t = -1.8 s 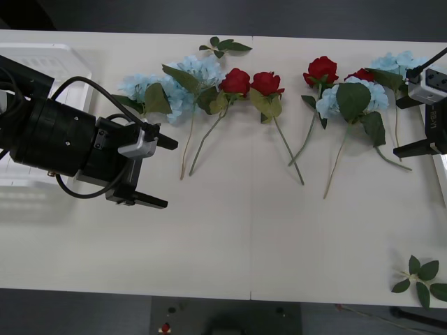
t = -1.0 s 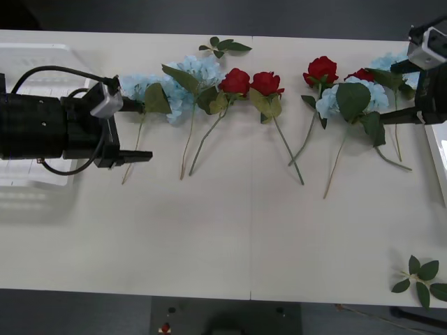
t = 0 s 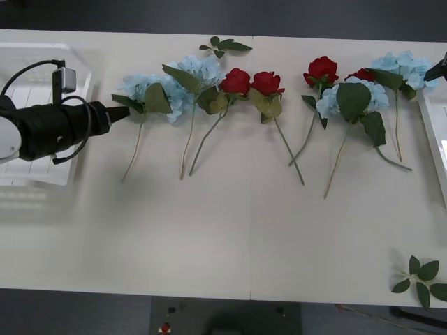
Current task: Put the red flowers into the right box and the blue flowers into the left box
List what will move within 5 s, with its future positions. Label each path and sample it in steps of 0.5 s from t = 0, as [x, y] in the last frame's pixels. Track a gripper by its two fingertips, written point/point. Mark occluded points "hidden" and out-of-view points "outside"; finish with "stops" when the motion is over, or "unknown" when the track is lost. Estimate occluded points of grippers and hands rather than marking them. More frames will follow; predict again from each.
blue hydrangea: [148, 106] [148, 106] [148, 106] [150, 107] [151, 109] [152, 112] [131, 87] [77, 59] [30, 43] [13, 47] [9, 57]
left gripper: [128, 110]/[130, 113] [154, 114]/[150, 117] [174, 119]/[165, 120] [166, 122]/[159, 125] [157, 126]/[152, 129] [151, 125]/[148, 128] [119, 104]/[115, 107] [57, 84]/[54, 88] [17, 72]/[14, 77] outside outside
right gripper: [425, 75]/[424, 80] [404, 84]/[408, 87] [385, 92]/[395, 94] [381, 94]/[393, 97] [376, 96]/[391, 100] [378, 105]/[396, 109] [374, 114]/[398, 117] [375, 118]/[396, 120] [379, 121]/[392, 122] [381, 124]/[388, 124] [381, 125]/[387, 125]

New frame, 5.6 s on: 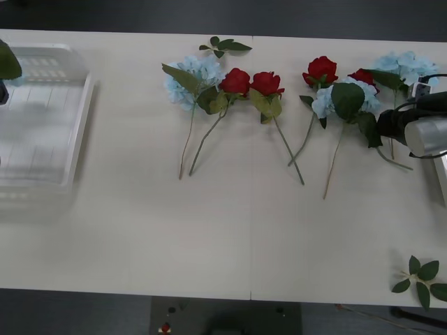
blue hydrangea: [6, 68] [14, 66] [32, 95] stops
blue hydrangea: [401, 82] [390, 77] [420, 40] [425, 11] [389, 11] [305, 14] [248, 15] [206, 12] [181, 11] stops
left gripper: [5, 96]/[1, 98] [18, 91]/[2, 96] [22, 89]/[1, 99] [6, 96]/[0, 99] [20, 77]/[18, 82] [133, 68]/[133, 74] [175, 76]/[173, 81] [190, 72]/[188, 77] [199, 61]/[197, 66] [195, 62]/[192, 66] [202, 82]/[200, 78]
right gripper: [381, 126]/[386, 126] [374, 118]/[378, 119] [414, 80]/[418, 82] [421, 21]/[423, 25] outside [293, 0]/[295, 2] [239, 7]/[241, 11] [199, 15]/[200, 19] [176, 27]/[177, 31] stops

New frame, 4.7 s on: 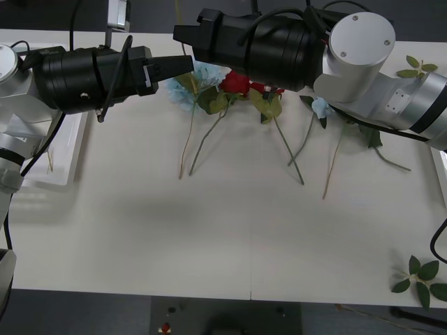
blue hydrangea: [178, 13] [180, 11] [180, 11] [180, 11] [180, 11] [178, 10] [120, 16] [23, 26] hidden hidden hidden
left gripper: [193, 62]/[191, 66] [201, 81]/[199, 78] [201, 81]/[199, 78] [200, 80]/[198, 77] [200, 80]/[198, 77] [200, 77]/[198, 75] [146, 77]/[144, 74] [56, 79]/[54, 75] outside outside outside
right gripper: [173, 31]/[175, 36] [174, 28]/[175, 32] [173, 28]/[175, 32] [172, 27]/[175, 32] [161, 24]/[175, 32] [167, 19]/[185, 28] [241, 26]/[258, 37] [351, 41]/[370, 57] [377, 62]/[395, 74] [382, 85]/[397, 90] [382, 106]/[397, 106]

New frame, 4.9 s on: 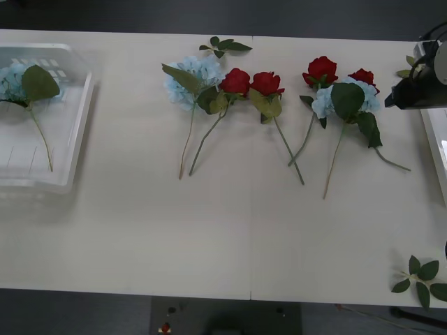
blue hydrangea: [347, 113] [344, 113] [326, 111] [318, 110] [321, 111] stops
red rose: [369, 105] [369, 105] [367, 105] [366, 105] [366, 105] [366, 105] [366, 105] [370, 107] [387, 110] [412, 96] hidden
red rose: [316, 96] [316, 96] [309, 91] [305, 89] stops
left gripper: outside outside [3, 130]/[0, 126] [40, 108]/[36, 105] [93, 90]/[87, 88] [140, 83]/[133, 83] [188, 75]/[178, 78] [196, 94]/[182, 97] [195, 111]/[175, 111] [208, 108]/[184, 109] [207, 116]/[184, 114]
right gripper: [386, 103]/[400, 103] [370, 117]/[388, 117] [344, 118]/[365, 120] [338, 116]/[360, 120] [346, 120]/[365, 124] [352, 124]/[367, 127] [358, 129]/[368, 131] [362, 132]/[366, 132] [374, 131]/[379, 132] [405, 115]/[409, 117] outside

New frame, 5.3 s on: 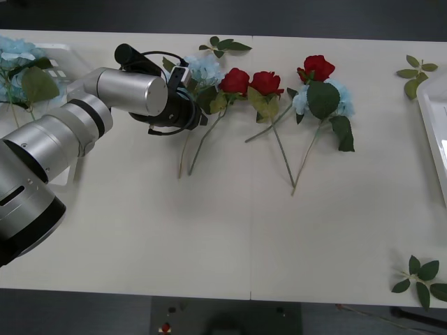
blue hydrangea: [193, 93] [192, 92] [191, 91] [180, 66] [169, 40] hidden hidden hidden hidden [7, 67] [7, 68]
blue hydrangea: [323, 112] [323, 112] [323, 112] [323, 112] [323, 112] [323, 112] [323, 112] [323, 112] [320, 114] [318, 116] [329, 90]
left gripper: [207, 121]/[184, 117] [194, 120]/[190, 119] [193, 120]/[191, 119] [176, 93]/[173, 93] [159, 67]/[155, 68] outside outside outside outside outside outside
right gripper: outside outside outside outside [412, 77]/[416, 82] [379, 91]/[389, 97] [338, 108]/[356, 116] [297, 126]/[323, 134] [299, 134]/[316, 139] [302, 142]/[310, 144] [319, 121]/[324, 122]

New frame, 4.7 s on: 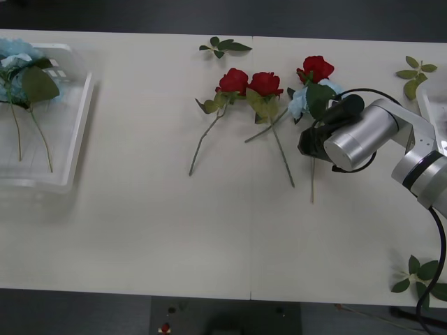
blue hydrangea: [317, 117] [337, 73] [356, 29] [374, 14] [293, 15] [210, 18] [149, 20] [124, 19] [121, 18] stops
left gripper: outside outside outside [9, 91]/[3, 95] outside [0, 74]/[4, 59] [44, 80]/[53, 66] [103, 95]/[111, 76] [139, 102]/[140, 81] [151, 95]/[149, 83] [152, 88]/[149, 84]
right gripper: [302, 145]/[307, 147] [330, 105]/[335, 106] [358, 64]/[363, 66] [358, 0]/[363, 1] [281, 2]/[282, 7] [199, 27]/[200, 32] [136, 38]/[137, 43] [110, 38]/[111, 43] [106, 38]/[108, 43] [106, 38]/[108, 43] [100, 39]/[110, 42]

